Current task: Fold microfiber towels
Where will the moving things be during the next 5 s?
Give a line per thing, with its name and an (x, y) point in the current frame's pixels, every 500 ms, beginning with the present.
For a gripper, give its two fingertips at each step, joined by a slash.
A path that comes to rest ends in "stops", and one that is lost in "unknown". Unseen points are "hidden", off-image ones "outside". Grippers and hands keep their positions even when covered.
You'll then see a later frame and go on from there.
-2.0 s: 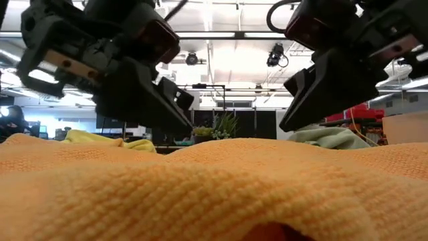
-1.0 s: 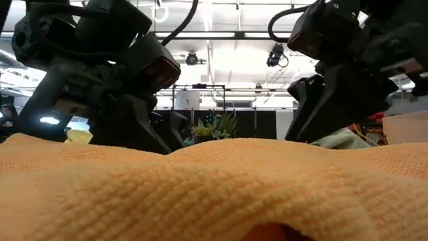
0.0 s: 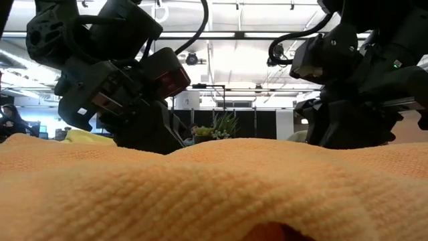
pink microfiber towel: hidden hidden hidden (220, 144) (219, 150) (217, 155) (215, 159) hidden hidden hidden hidden
robot's left gripper: (175, 196)/(175, 196) (177, 126)/(176, 125) (168, 51)/(167, 51) (179, 142)/(179, 143) (186, 136)/(187, 137) (189, 118)/(188, 117) (192, 171)/(192, 171) (194, 130)/(194, 130) (185, 147)/(185, 147) (186, 144)/(182, 149) (172, 125)/(172, 125)
robot's right gripper: (314, 178)/(305, 175) (290, 143)/(290, 143) (260, 42)/(260, 42) (255, 134)/(255, 134) (245, 131)/(249, 133) (247, 104)/(248, 107) (255, 172)/(255, 172) (255, 110)/(255, 110) (286, 106)/(286, 106) (237, 128)/(237, 128) (247, 163)/(247, 163)

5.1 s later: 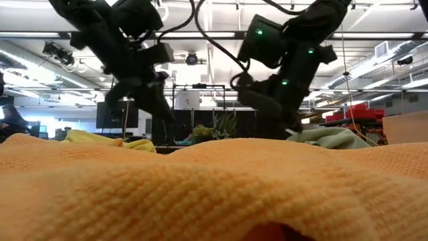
green microfiber towel: (328, 143) (328, 143) (328, 143) (328, 143) (328, 143) (328, 143) (290, 121) (222, 90) (233, 133) (229, 147) (229, 147)
robot's left gripper: (171, 120)/(171, 120) (169, 102)/(169, 102) (169, 101)/(169, 101) (169, 101)/(168, 101) (130, 126)/(125, 125) (132, 125)/(129, 123) (140, 80)/(138, 79) (135, 31)/(133, 29) (121, 52)/(119, 50) (114, 151)/(94, 152) (110, 173)/(82, 177)
robot's right gripper: (262, 164)/(263, 164) (341, 159)/(341, 159) (356, 151)/(356, 151) (310, 119)/(310, 119) (306, 143)/(309, 138) (310, 145)/(309, 139) (277, 69)/(277, 69) outside (288, 126)/(288, 126) (294, 124)/(296, 124) (328, 93)/(324, 95)

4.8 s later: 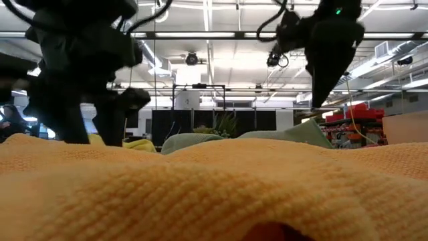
green microfiber towel: (229, 147) (229, 147) (229, 147) (229, 147) (229, 147) (229, 147) (229, 147) (229, 147) (225, 146) (216, 145) (210, 141)
translucent plastic bin: (419, 143) (419, 143) (419, 143) (419, 143) (419, 143) (419, 143) (419, 143) (416, 143) (404, 143) stops
robot's left gripper: (115, 158)/(87, 160) (106, 175)/(93, 177) (101, 177)/(99, 177) (102, 177)/(101, 177) (104, 175)/(103, 176) (105, 175)/(104, 175) (106, 175)/(104, 175) (109, 174)/(104, 174) (109, 172)/(106, 172) (118, 129)/(117, 129) (146, 108)/(145, 108)
robot's right gripper: (318, 105)/(317, 107) (335, 104)/(325, 102) (345, 131)/(338, 127) (354, 129)/(343, 125) (332, 115)/(325, 111) (328, 128)/(321, 125) (322, 133)/(316, 131) (315, 140)/(309, 138) (289, 127)/(285, 124) (308, 95)/(304, 94) (289, 84)/(279, 88)

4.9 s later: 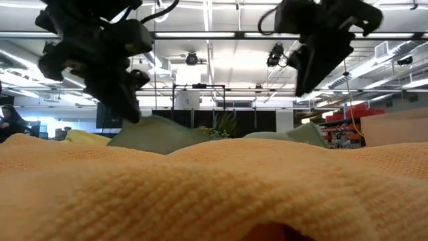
green microfiber towel: (211, 142) (206, 138) (204, 137) (204, 137) (204, 138) (204, 138) (206, 137) (218, 72) (205, 67) (194, 74) (201, 104)
robot's left gripper: (138, 120)/(137, 120) (153, 94)/(153, 94) (148, 100)/(148, 100) (143, 106)/(143, 106) (142, 105)/(142, 105) (143, 105)/(142, 105) (142, 104)/(142, 104) outside outside outside (27, 86)/(25, 85)
robot's right gripper: (306, 91)/(298, 96) (282, 114)/(277, 113) (308, 133)/(300, 127) (299, 134)/(296, 130) (282, 107)/(280, 106) (302, 137)/(300, 135) (300, 127)/(300, 127) outside outside (268, 3)/(268, 3) (331, 76)/(330, 76)

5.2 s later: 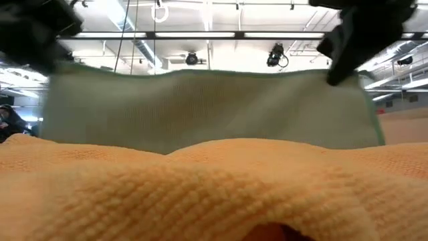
green microfiber towel: (209, 119) (210, 127) (207, 141) (202, 153) (201, 156) (201, 156) (201, 156) hidden hidden hidden (224, 159)
robot's left gripper: (67, 72)/(66, 71) (121, 99)/(120, 99) (135, 115)/(135, 116) (143, 109)/(140, 107) (126, 159)/(126, 159) (154, 96)/(153, 95) (144, 154)/(144, 154) (136, 140)/(135, 140) (152, 143)/(152, 143) (136, 148)/(135, 148) (157, 122)/(155, 122)
robot's right gripper: (322, 86)/(322, 86) (299, 112)/(299, 112) (304, 127)/(305, 127) (277, 106)/(281, 110) (289, 159)/(289, 159) (258, 108)/(258, 108) (277, 158)/(277, 158) (265, 137)/(265, 137) (237, 106)/(237, 106) (248, 161)/(248, 161) (261, 117)/(261, 117)

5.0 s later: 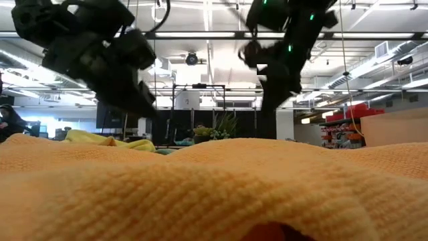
green microfiber towel: (224, 159) (225, 159) (226, 159) hidden hidden hidden hidden hidden hidden (255, 164) (255, 164)
orange microfiber towel: (214, 191) (214, 191) (214, 191) (214, 191) (214, 191) (214, 191) (216, 190) (212, 184) (151, 174) (91, 163) (67, 159)
robot's left gripper: (157, 122)/(155, 122) (151, 150)/(151, 150) (157, 128)/(156, 127) (163, 131)/(163, 131) (168, 128)/(167, 128) (125, 111)/(124, 111) (171, 36)/(170, 35) (73, 230)/(71, 230) outside (3, 111)/(1, 111) (54, 145)/(52, 145)
robot's right gripper: (261, 117)/(261, 117) (199, 115)/(199, 116) (286, 164)/(286, 164) (238, 97)/(238, 97) (276, 172)/(277, 172) (261, 90)/(261, 91) (299, 89)/(299, 90) (300, 69)/(300, 69) (306, 68)/(306, 68) (305, 72)/(305, 72) (291, 78)/(291, 78)

